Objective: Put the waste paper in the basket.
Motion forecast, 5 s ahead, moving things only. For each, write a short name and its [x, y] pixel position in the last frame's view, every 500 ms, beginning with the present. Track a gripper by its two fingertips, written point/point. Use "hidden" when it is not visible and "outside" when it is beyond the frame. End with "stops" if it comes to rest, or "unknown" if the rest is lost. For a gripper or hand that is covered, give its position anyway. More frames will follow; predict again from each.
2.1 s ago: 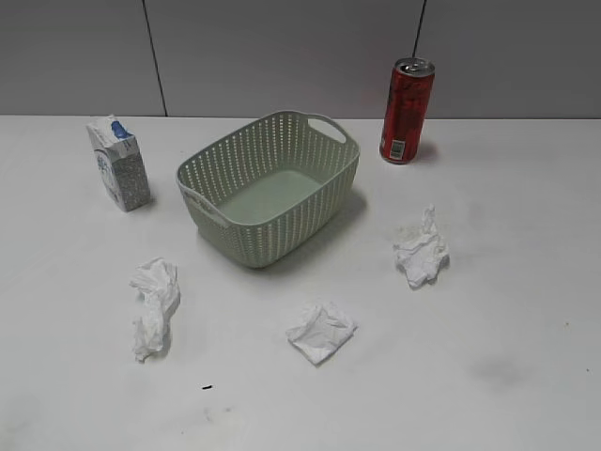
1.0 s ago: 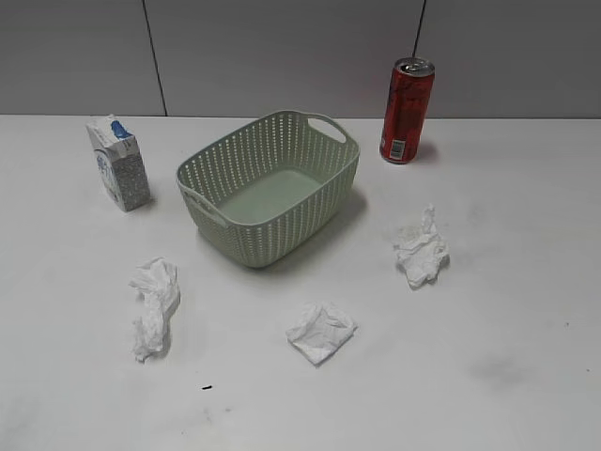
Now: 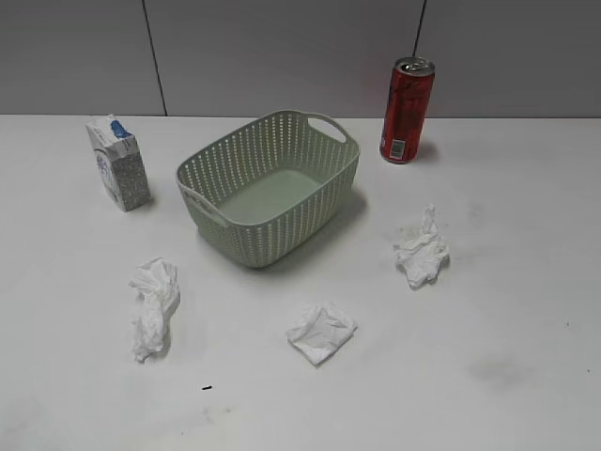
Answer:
long twisted white tissue: [155, 306] [155, 306] [155, 306] [155, 306] [146, 313] [153, 260] [220, 117] [251, 169] [264, 194] stops
robot's left gripper: outside outside [84, 247]/[127, 277] [143, 297]/[184, 320] [153, 319]/[169, 328] [158, 271]/[159, 271] [241, 109]/[242, 109] [250, 141]/[269, 148] [216, 148]/[262, 166] [73, 140]/[120, 159] outside

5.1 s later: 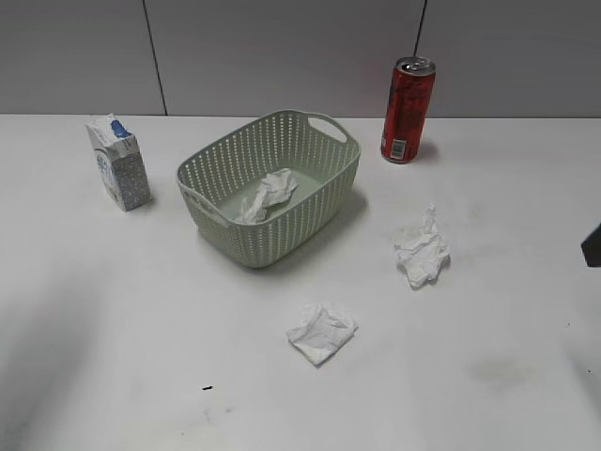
crumpled white tissue: [422, 251] [422, 251] [422, 251] [420, 253] [419, 248] [413, 214] [288, 78] [281, 181] [292, 199] stops
robot's left gripper: outside outside outside outside outside outside outside outside outside outside outside/[41, 138]
robot's right gripper: [594, 260]/outside [467, 228]/[513, 214] [409, 241]/[451, 228] [400, 256]/[442, 246] [401, 263]/[434, 254] [409, 213]/[412, 212] [282, 80]/[285, 79] [253, 165]/[293, 151] [313, 169]/[354, 149] [543, 169]/[592, 160] outside

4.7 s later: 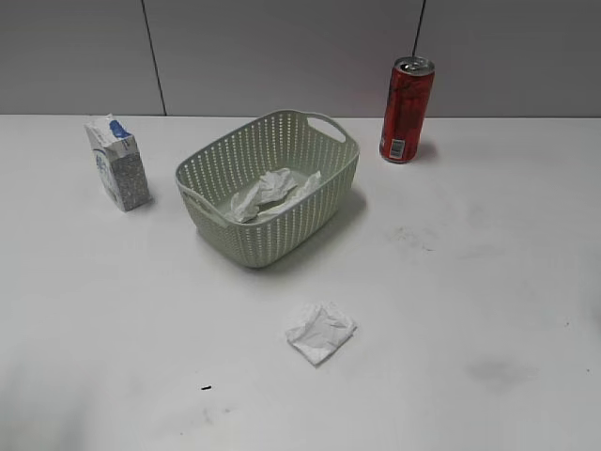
folded square white tissue: [321, 333] [321, 333] [321, 333] [320, 333] [316, 335] hidden hidden [281, 187] stops
robot's left gripper: outside [133, 128]/[173, 167] [284, 239]/[311, 284] [308, 297]/[329, 344] [300, 330]/[308, 351] [364, 168]/[364, 169] [259, 131]/[261, 133] [242, 146]/[280, 171] [94, 36]/[142, 56] outside outside

